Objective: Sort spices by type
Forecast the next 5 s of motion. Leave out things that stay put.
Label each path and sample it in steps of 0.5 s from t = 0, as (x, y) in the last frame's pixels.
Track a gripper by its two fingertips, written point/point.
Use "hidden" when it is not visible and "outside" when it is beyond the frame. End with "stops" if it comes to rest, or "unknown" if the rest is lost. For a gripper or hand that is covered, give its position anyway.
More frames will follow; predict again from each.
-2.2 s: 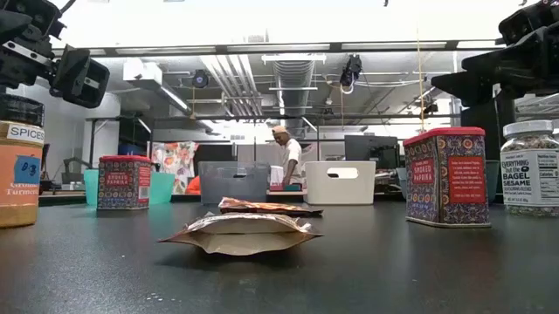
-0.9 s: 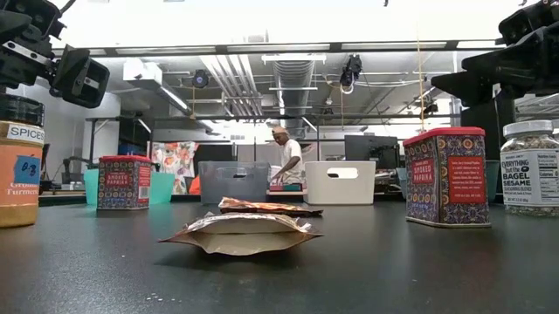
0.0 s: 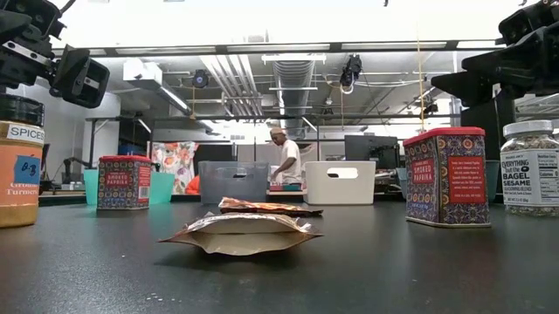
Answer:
left gripper: (66, 47)/(90, 58) outside outside outside (87, 9)/(119, 45) (113, 33)/(134, 55) (138, 57)/(149, 65) (159, 79)/(164, 76) (165, 91)/(176, 92) (152, 99)/(163, 102) (134, 106)/(145, 111)
right gripper: (461, 64)/(431, 81) (460, 64)/(431, 80) (450, 53)/(429, 73) (442, 39)/(427, 64) (453, 26)/(428, 59) (451, 36)/(428, 67) (450, 45)/(428, 75) (447, 48)/(427, 77) (444, 28)/(425, 59) (414, 34)/(405, 62) (379, 46)/(381, 69)

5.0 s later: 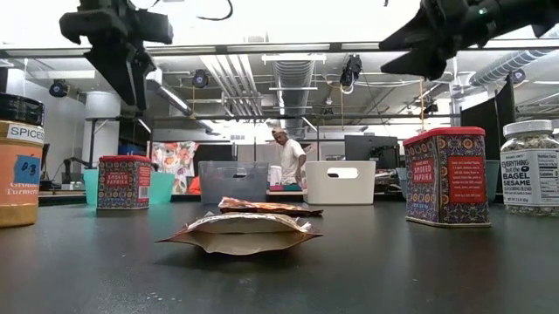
left gripper: (134, 106)/(145, 111) (114, 144)/(131, 145) (141, 119)/(151, 121) (134, 128)/(149, 131) (121, 142)/(142, 147) (118, 152)/(138, 154) (115, 162)/(134, 162) (115, 174)/(132, 173) (111, 185)/(130, 181) (108, 193)/(127, 188) (111, 191)/(126, 186)
right gripper: (379, 46)/(381, 69) (381, 52)/(383, 74) (381, 52)/(383, 74) (381, 53)/(384, 75) (382, 55)/(384, 77) stops

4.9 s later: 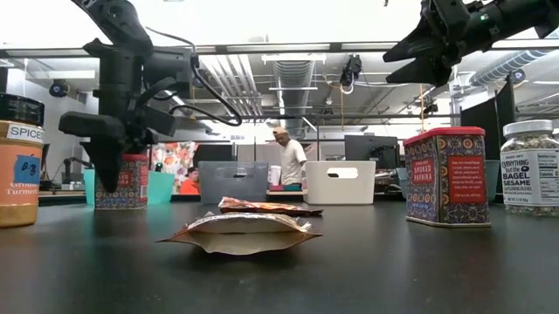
smoked paprika tin with red lid: (121, 181) (158, 137) (202, 103) (237, 92) (243, 115) (241, 147) (239, 161) (237, 172) (236, 179) stops
left gripper: (110, 193)/(125, 188) (150, 148)/(163, 144) (196, 114)/(208, 111) (232, 103)/(242, 101) (237, 125)/(247, 123) (235, 155)/(245, 152) (234, 168)/(244, 165) (231, 178)/(242, 175) (231, 183)/(241, 181) (234, 181)/(243, 179) (237, 176)/(245, 174)
right gripper: (383, 58)/(384, 79) (388, 69)/(390, 88) (394, 82)/(395, 99) (398, 90)/(398, 106) (400, 95)/(400, 110) stops

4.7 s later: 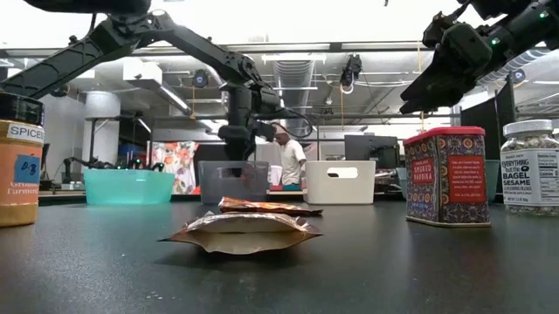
left gripper: (236, 180)/(244, 178) (237, 173)/(245, 172) (238, 167)/(246, 166) (238, 163)/(244, 161) (238, 159)/(243, 156) (235, 166)/(241, 163) (238, 165)/(242, 161) (250, 118)/(255, 115) (254, 57)/(257, 53) (234, 25)/(236, 20) (213, 44)/(216, 40)
right gripper: (401, 97)/(400, 112) (401, 97)/(400, 112) (401, 97)/(400, 112) (401, 97)/(400, 112) (401, 97)/(400, 112) (401, 97)/(400, 112) (401, 97)/(400, 112) (399, 95)/(400, 112) (391, 82)/(394, 102) (388, 74)/(401, 99) (418, 84)/(447, 107)

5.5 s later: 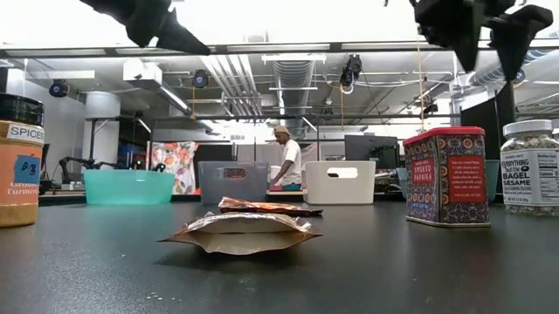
everything bagel sesame seasoning jar: (531, 168) (531, 168) (534, 167) (533, 166) (514, 152) (441, 102) (431, 116) (424, 132) hidden hidden hidden
left gripper: (208, 55)/(211, 51) (200, 72)/(204, 68) (201, 71)/(204, 67) (201, 72)/(204, 68) (202, 70)/(205, 67) (205, 61)/(209, 58) stops
right gripper: (467, 72)/(509, 81) (493, 100)/(535, 104) (512, 137)/(557, 136) (517, 148)/(557, 145) (503, 143)/(539, 138) (432, 92)/(463, 87) (421, 107)/(448, 102) (414, 125)/(435, 119) (416, 143)/(436, 138) (417, 158)/(436, 154) (417, 163)/(436, 159)

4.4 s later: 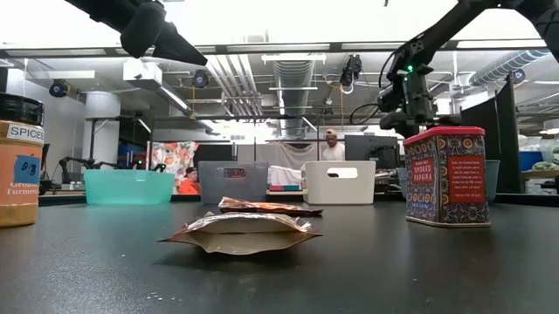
left gripper: (204, 65)/(208, 61) (204, 65)/(208, 61) (204, 65)/(208, 61) (204, 65)/(208, 61) (206, 65)/(209, 60) (213, 62)/(217, 58) (206, 66)/(210, 62) (181, 80)/(184, 77) (31, 24)/(47, 36) (0, 29)/(20, 44) (0, 54)/(30, 68)
right gripper: (417, 157)/(436, 153) (417, 162)/(436, 158) (418, 167)/(436, 163) (416, 169)/(438, 165) (407, 153)/(434, 152) (391, 95)/(409, 102) (384, 62)/(394, 72) (393, 63)/(395, 72) (382, 73)/(383, 82) (376, 72)/(378, 81) (373, 69)/(374, 78)

